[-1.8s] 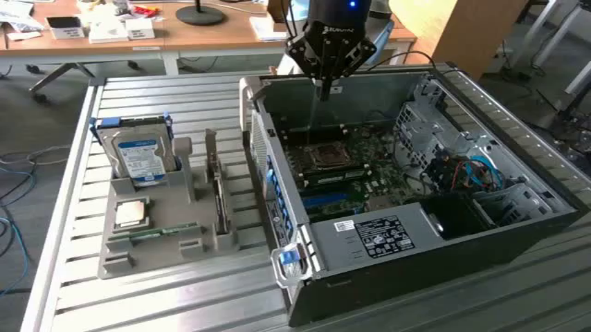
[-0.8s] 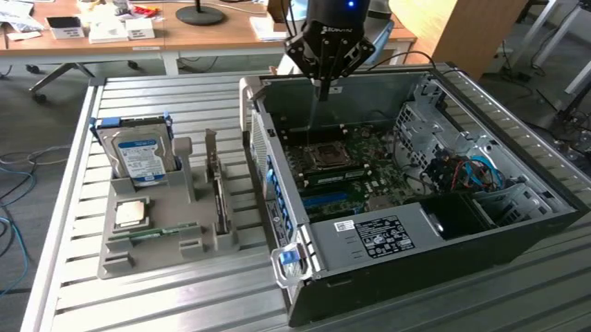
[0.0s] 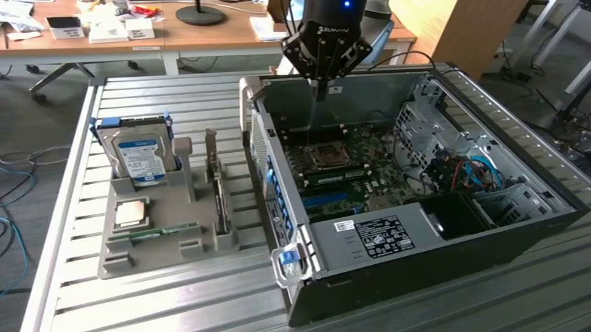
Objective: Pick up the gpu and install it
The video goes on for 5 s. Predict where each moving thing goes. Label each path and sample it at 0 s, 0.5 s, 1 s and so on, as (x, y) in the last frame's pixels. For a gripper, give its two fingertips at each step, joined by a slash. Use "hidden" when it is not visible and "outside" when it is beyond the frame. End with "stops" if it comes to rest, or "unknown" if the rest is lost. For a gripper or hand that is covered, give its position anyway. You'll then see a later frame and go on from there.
gripper: (317, 97)/(317, 97) (315, 97)/(315, 97) (313, 98)/(313, 98) (311, 98)/(310, 98) (309, 98)/(308, 98) (306, 98)/(306, 98) (304, 98)/(303, 98) (302, 98)/(301, 99) (300, 99)/(300, 99) (298, 99)/(298, 99) (295, 99)/(295, 99)

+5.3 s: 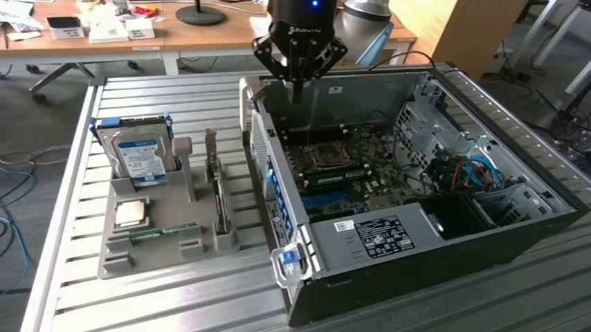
gripper: (294, 99)/(294, 99) (292, 99)/(291, 99) (290, 100)/(289, 100) (287, 100)/(287, 100) (285, 100)/(284, 100) (281, 100)/(280, 100) (276, 101)/(276, 101) (271, 101)/(271, 101) (267, 102)/(266, 102) (262, 102)/(261, 102) (257, 102)/(256, 102)

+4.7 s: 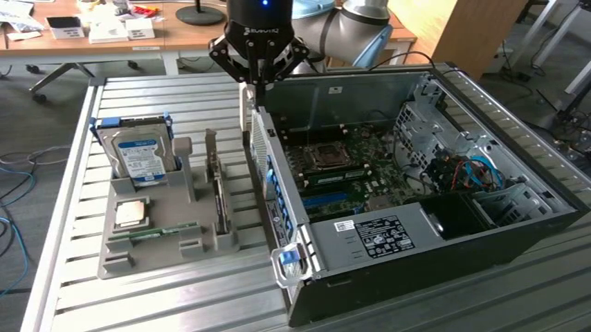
gripper: (259, 102)/(259, 102) (255, 103)/(254, 103) (249, 103)/(248, 103) (242, 104)/(241, 104) (235, 104)/(235, 104) (228, 105)/(228, 105) (222, 105)/(221, 105) (215, 106)/(215, 106) (211, 106)/(211, 106) stops

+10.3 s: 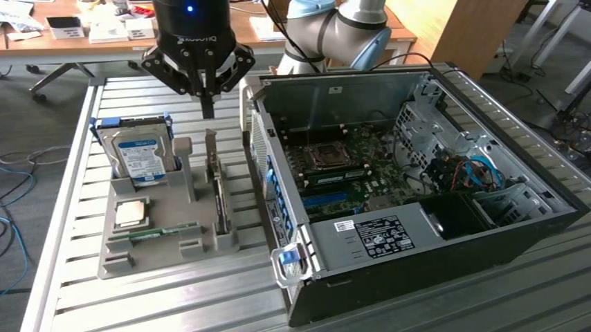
gripper: (208, 114)/(208, 114) (208, 116)/(208, 116) (209, 118)/(208, 118) (209, 119)/(208, 119) (209, 119)/(208, 119) (209, 119)/(208, 119) (209, 121)/(209, 121) (210, 124)/(209, 124) (210, 127)/(210, 127) stops

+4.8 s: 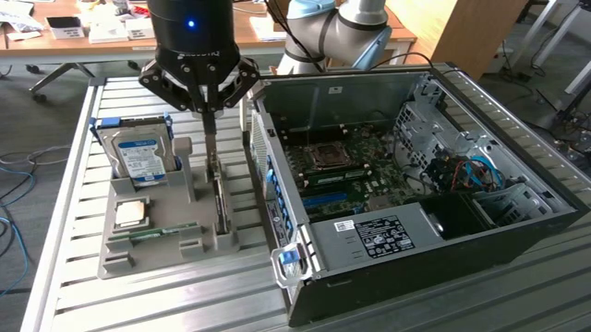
gripper: (210, 130)/(210, 130) (210, 131)/(209, 131) (210, 131)/(209, 131) (210, 131)/(209, 131) (212, 131)/(207, 132) (221, 130)/(197, 132) (226, 129)/(192, 131) (226, 129)/(192, 132) (226, 133)/(192, 135) stops

